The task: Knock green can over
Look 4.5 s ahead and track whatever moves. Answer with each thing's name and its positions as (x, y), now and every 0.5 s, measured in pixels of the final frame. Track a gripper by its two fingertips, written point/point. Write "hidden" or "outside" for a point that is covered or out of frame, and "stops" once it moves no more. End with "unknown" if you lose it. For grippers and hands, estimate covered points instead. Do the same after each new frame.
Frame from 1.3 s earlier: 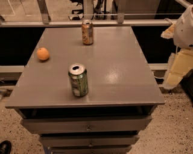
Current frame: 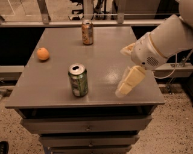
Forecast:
green can: (78, 80) (78, 80) (78, 80) (78, 79) (78, 76) (78, 72) (78, 62) (76, 61) stops
robot gripper: (118, 95)/(121, 52) (94, 94)/(102, 53) (79, 92)/(91, 53) (72, 88)/(86, 51) (71, 82)/(87, 46) (70, 74)/(88, 40) (66, 61)/(88, 31) (70, 65)/(92, 37) (81, 67)/(100, 39) (90, 68)/(106, 38)

